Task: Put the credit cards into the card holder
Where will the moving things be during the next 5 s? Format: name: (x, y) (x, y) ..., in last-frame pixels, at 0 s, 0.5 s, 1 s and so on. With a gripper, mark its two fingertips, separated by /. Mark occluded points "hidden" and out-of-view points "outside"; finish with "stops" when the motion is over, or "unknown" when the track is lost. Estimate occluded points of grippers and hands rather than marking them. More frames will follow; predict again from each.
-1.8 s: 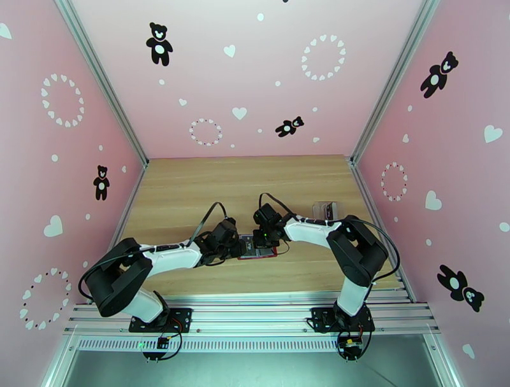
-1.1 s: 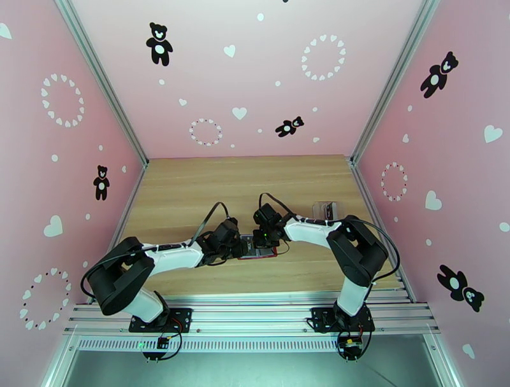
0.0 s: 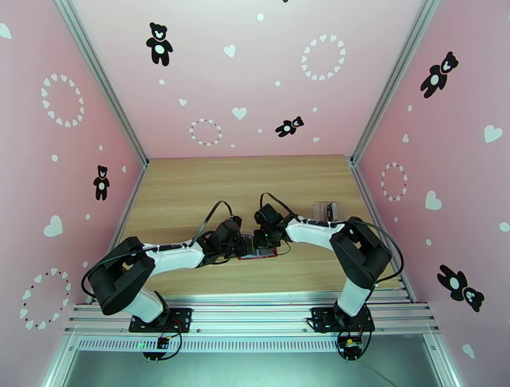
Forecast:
black credit card: (249, 244) (265, 244) stops
black credit card: (329, 213) (329, 213) (329, 213) hidden (329, 213) (329, 213) (330, 213) (331, 212) (332, 208) (319, 205) (286, 216)
left gripper: (251, 248)/(249, 244) (259, 244)/(257, 240) (267, 244)/(265, 240) (258, 241)/(255, 238) (255, 245)/(253, 242) (255, 246)/(253, 242) (255, 246)/(253, 243) (255, 246)/(253, 243) (254, 247)/(253, 244) (252, 246)/(250, 242) (249, 246)/(245, 240)
right gripper: (256, 243)/(257, 246) (265, 234)/(267, 238) (280, 233)/(283, 237) (309, 212)/(314, 214) (326, 213)/(331, 214) (327, 213)/(332, 214) (327, 213)/(332, 214) (330, 213)/(333, 214) (331, 208)/(333, 209) (320, 204)/(321, 205) (290, 214)/(291, 216)

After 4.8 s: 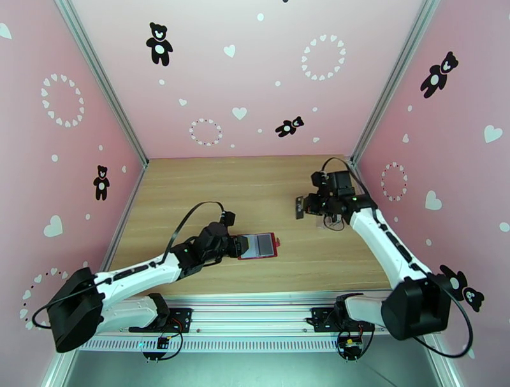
black credit card: (300, 208) (266, 229) (257, 235) (254, 238) (253, 240) (253, 244) (257, 244) stops
right gripper: (303, 205)/(304, 207) (272, 227)/(273, 229) (264, 231)/(265, 233) (262, 234)/(262, 236) (260, 237)/(260, 240) (258, 241)/(259, 244) stops

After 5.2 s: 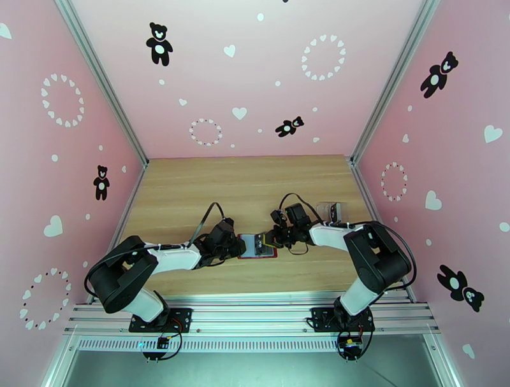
black credit card: (260, 244) (259, 245) (259, 245) (256, 245) (253, 245) (250, 245) (249, 244) (249, 244) (247, 244) (245, 245) (243, 247)
right gripper: (261, 241)/(262, 244) (261, 242)/(262, 245) (261, 243)/(261, 246) (258, 243)/(258, 246) (255, 242)/(256, 246) (252, 242)/(253, 245) (251, 240)/(252, 244) (250, 239)/(252, 242) (251, 238)/(253, 242) (250, 240)/(252, 244) (248, 242)/(250, 246)

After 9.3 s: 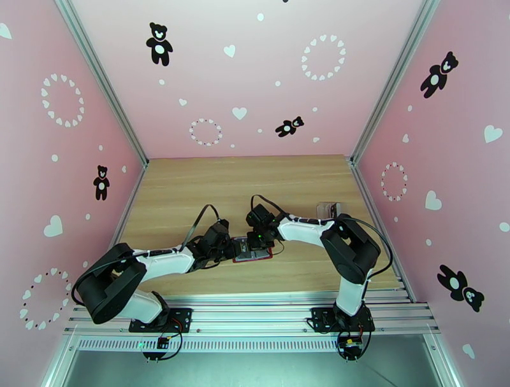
black credit card: (243, 248) (243, 248) (243, 248) (243, 247) (244, 247) (254, 244) (259, 246) stops
left gripper: (240, 250)/(237, 247) (242, 249)/(239, 246) (244, 249)/(241, 246) (246, 248)/(243, 245) (248, 248)/(245, 244) (255, 244)/(253, 241) (260, 243)/(257, 240) (256, 243)/(253, 240) (253, 245)/(251, 242) stops
right gripper: (249, 244)/(251, 248) (249, 244)/(251, 248) (249, 244)/(251, 248) (250, 244)/(251, 248) (251, 244)/(253, 248) (259, 240)/(261, 244) (277, 233)/(280, 237) (307, 216)/(312, 218) (324, 211)/(330, 212) (330, 214)/(335, 214) (333, 214)/(337, 215)

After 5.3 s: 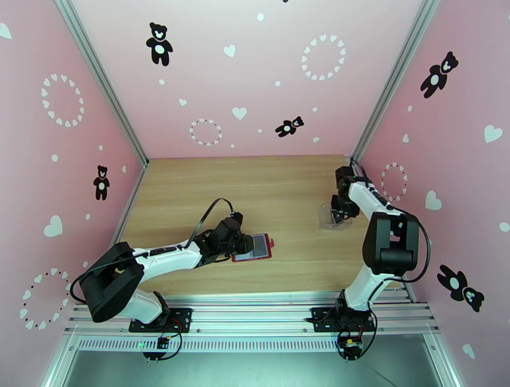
black credit card: (336, 213) (338, 212) (328, 210) (289, 221) (258, 236) (249, 242) (247, 243) (249, 245) (253, 244) stops
left gripper: (253, 246)/(251, 243) (252, 246)/(251, 243) (250, 245)/(248, 241) (245, 246)/(240, 240) (242, 248)/(236, 240) (244, 248)/(239, 242) (245, 247)/(242, 244) (246, 249)/(244, 245) (241, 248)/(238, 243) stops
right gripper: (335, 213)/(337, 214) (336, 212)/(338, 213) (327, 208)/(328, 210) (292, 219)/(293, 222) (264, 236)/(264, 238) (255, 241)/(256, 243) stops

